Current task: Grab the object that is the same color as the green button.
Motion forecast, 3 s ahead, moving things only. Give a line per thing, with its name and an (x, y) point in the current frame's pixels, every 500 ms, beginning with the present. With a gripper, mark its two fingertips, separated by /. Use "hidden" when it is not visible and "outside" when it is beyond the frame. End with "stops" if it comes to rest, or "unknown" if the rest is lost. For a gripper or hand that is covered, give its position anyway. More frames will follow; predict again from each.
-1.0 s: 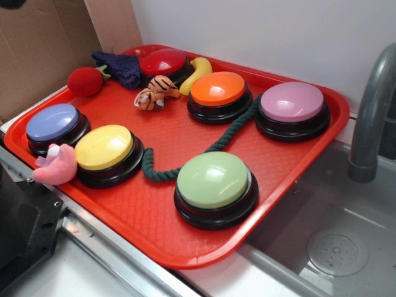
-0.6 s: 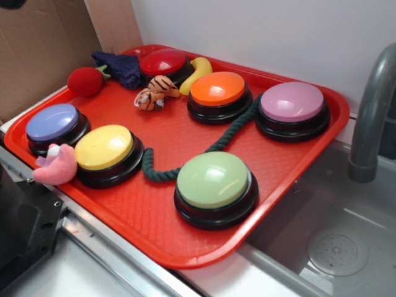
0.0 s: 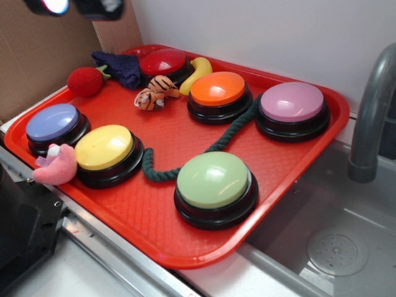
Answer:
robot's right gripper: (68, 14)/(112, 15) (149, 63)/(191, 56) (194, 111)/(239, 108) (212, 141)/(259, 145) (221, 143)/(255, 146) (225, 143)/(241, 144) (209, 113)/(222, 114)

